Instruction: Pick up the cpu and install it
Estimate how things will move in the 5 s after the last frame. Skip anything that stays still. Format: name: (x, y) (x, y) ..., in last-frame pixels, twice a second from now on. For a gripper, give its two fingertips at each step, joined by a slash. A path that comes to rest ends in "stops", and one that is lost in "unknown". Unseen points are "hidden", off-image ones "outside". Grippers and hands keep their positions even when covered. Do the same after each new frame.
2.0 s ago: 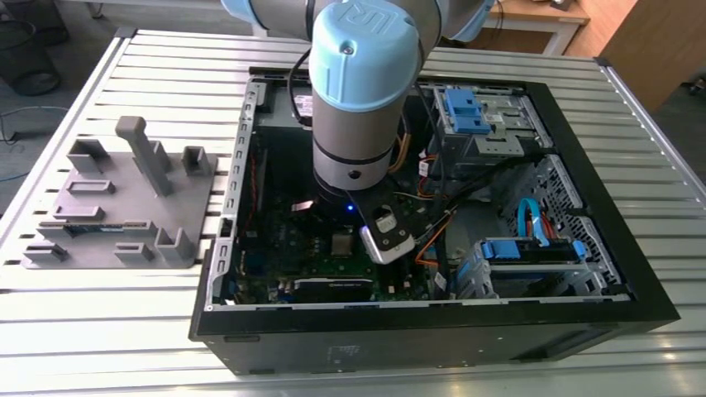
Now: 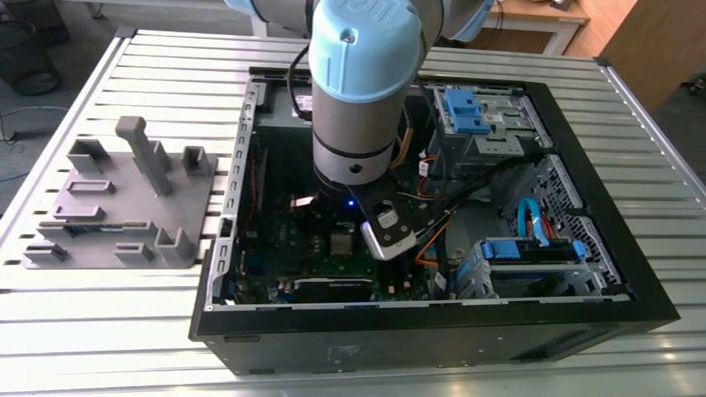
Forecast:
gripper: (361, 248)/(335, 249) (361, 248)/(335, 249) (358, 248)/(338, 249) (350, 249)/(346, 249) stops

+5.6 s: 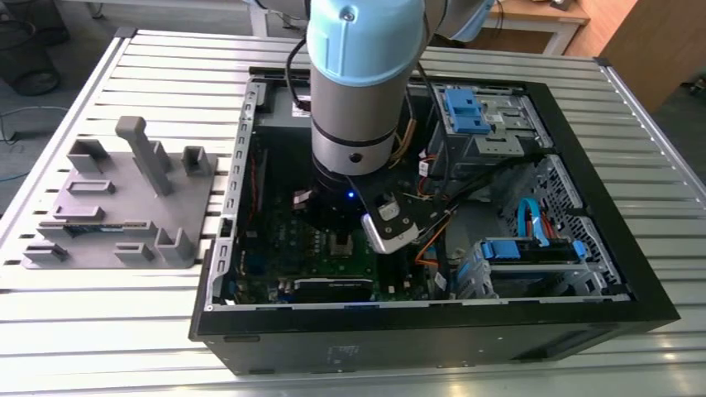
gripper: (348, 244)/(348, 244) (348, 243)/(348, 243) (348, 241)/(348, 241) (349, 236)/(348, 236) (350, 236)/(349, 236) (353, 234)/(352, 234) stops

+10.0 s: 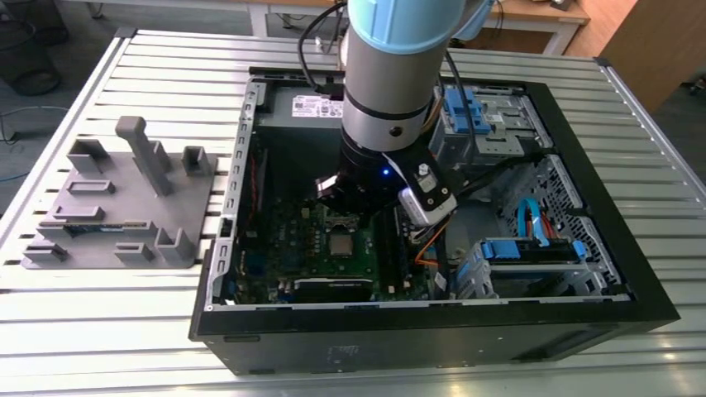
gripper: (368, 228)/(367, 228) (368, 228)/(367, 228) (368, 227)/(368, 227) (370, 227)/(370, 227) (371, 226)/(371, 226) (372, 223)/(371, 223) (372, 218)/(371, 218) (373, 215)/(372, 215) (376, 214)/(375, 214) stops

